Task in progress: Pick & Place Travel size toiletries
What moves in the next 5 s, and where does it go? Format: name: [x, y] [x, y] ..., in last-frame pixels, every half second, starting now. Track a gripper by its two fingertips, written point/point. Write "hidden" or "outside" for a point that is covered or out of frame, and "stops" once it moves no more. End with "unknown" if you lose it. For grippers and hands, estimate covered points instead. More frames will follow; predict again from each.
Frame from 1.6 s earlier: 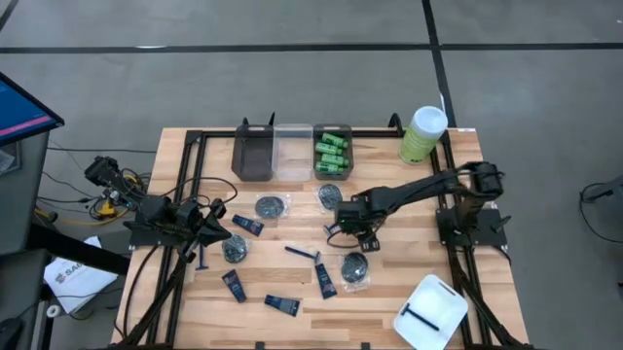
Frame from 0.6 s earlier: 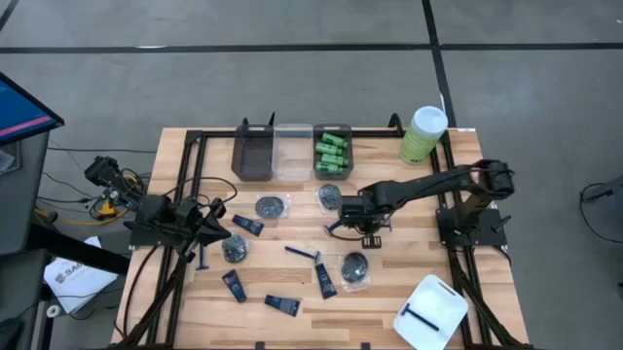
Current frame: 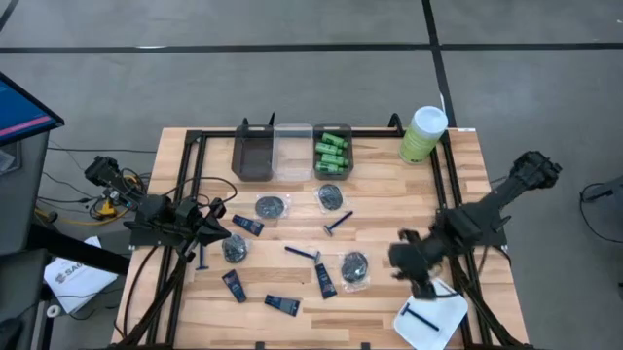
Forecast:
blue disposable razor: [407, 275] hidden hidden hidden hidden [432, 320] stops
blue disposable razor: [338, 224] [338, 224] [338, 224] [338, 224] hidden hidden hidden hidden hidden [354, 250] hidden
robot's right gripper: [399, 279]/[399, 278] [417, 307]/[417, 305] [422, 319]/[421, 316] [414, 319]/[412, 308] [345, 273]/[347, 263] [337, 238]/[335, 226] [340, 229]/[337, 218] [334, 226]/[334, 224] [329, 227]/[329, 226] [356, 255]/[356, 255] [400, 294]/[400, 294]

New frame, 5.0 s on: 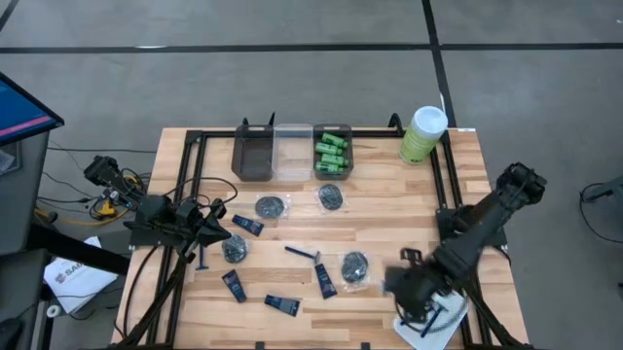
robot's right gripper: [400, 294]/[400, 294] [430, 311]/[429, 309] [435, 317]/[433, 311] [413, 325]/[409, 310] [339, 274]/[339, 262] [305, 247]/[305, 238] [297, 259]/[297, 242] [310, 266]/[310, 250] [307, 257]/[308, 253] stops

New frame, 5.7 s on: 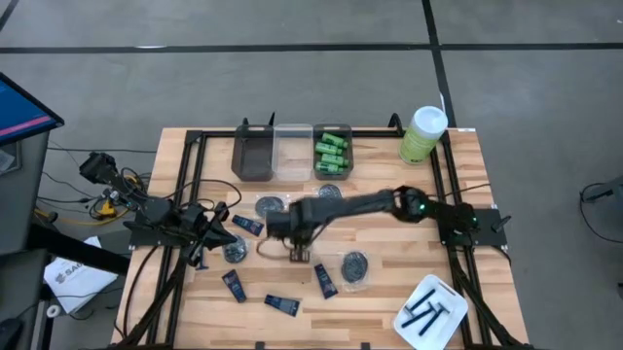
robot's left gripper: [236, 241]/[236, 241] [236, 241]/[235, 241] [235, 241]/[235, 241] [235, 240]/[235, 241] [235, 240]/[235, 240] [235, 240]/[235, 241] [234, 239]/[234, 239] [233, 238]/[233, 238] [228, 230]/[227, 230] [222, 223]/[222, 223] [223, 221]/[223, 221]
robot's right gripper: [298, 241]/[298, 240] [333, 253]/[333, 253] [389, 317]/[389, 316] [425, 322]/[426, 322] [430, 317]/[431, 316] [424, 320]/[435, 315] [382, 252]/[388, 242] [411, 197]/[411, 197] [417, 216]/[417, 216] [408, 221]/[408, 221] [396, 221]/[396, 221]

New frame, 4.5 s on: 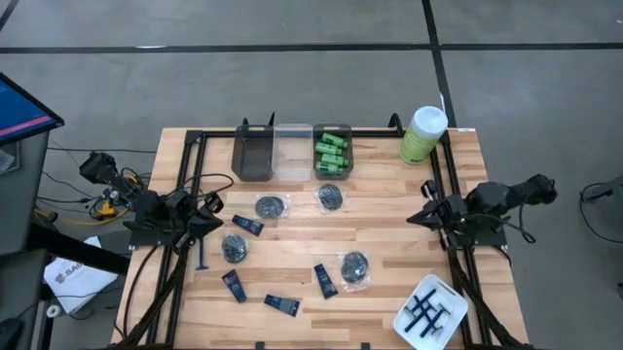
dark blue tube: [248, 225] [248, 225] [248, 225] [248, 225] [248, 225] [248, 225] [248, 225] [250, 223] [251, 222] [257, 210] [268, 181]
robot's left gripper: [222, 223]/[222, 223] [223, 221]/[223, 221] [229, 203]/[229, 204] [236, 191]/[236, 191] [252, 217]/[252, 227] [236, 224]/[239, 237] [241, 219]/[243, 234] [240, 217]/[244, 231] [245, 221]/[247, 231] [248, 221]/[250, 227] [267, 199]/[270, 205]
robot's right gripper: [408, 221]/[408, 221] [396, 221]/[396, 221] [393, 220]/[393, 220] [391, 212]/[391, 212] stops

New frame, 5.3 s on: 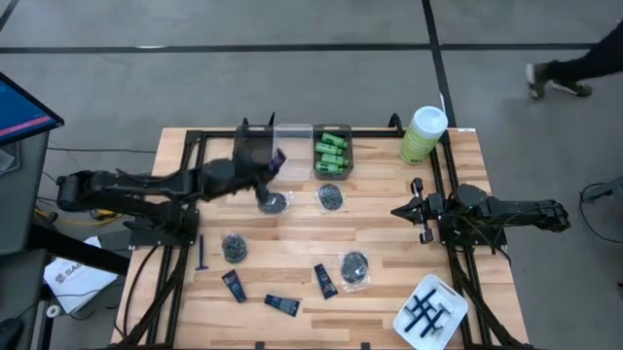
dark blue tube: [274, 163] [289, 147] [296, 144] [293, 150] [289, 154] stops
dark blue tube: [325, 281] [325, 281] [325, 281] [325, 281] [325, 281] [325, 281] [325, 281] [325, 281] [327, 282] [329, 282] [330, 251]
robot's left gripper: [275, 164]/[279, 168] [290, 135]/[294, 139] [293, 149]/[298, 153] [290, 145]/[301, 157] [315, 195]/[312, 215] [326, 252]/[313, 271] [328, 265]/[314, 282] [326, 267]/[315, 281] [323, 270]/[317, 278] [322, 272]/[317, 279] [328, 245]/[324, 254]

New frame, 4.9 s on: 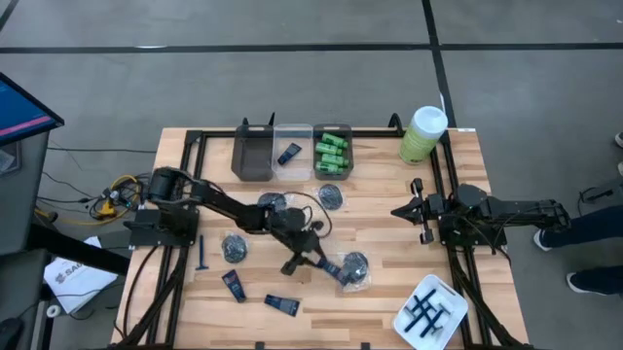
dark blue tube: [336, 272] [306, 165] [287, 142] [292, 153] [297, 164] stops
dark blue tube: [282, 304] [282, 304] [282, 304] [282, 304] [282, 304] [282, 304] [282, 304] [283, 304] [289, 293] [300, 226] [291, 150]
robot's left gripper: [326, 259]/[322, 267] [297, 166]/[302, 174] [278, 148]/[284, 153] [282, 155]/[291, 165] [282, 223]/[279, 242] [269, 276]/[260, 295] [276, 295]/[267, 314] [276, 294]/[270, 309] [277, 295]/[274, 304] [295, 214]/[298, 223] [282, 153]/[287, 159]

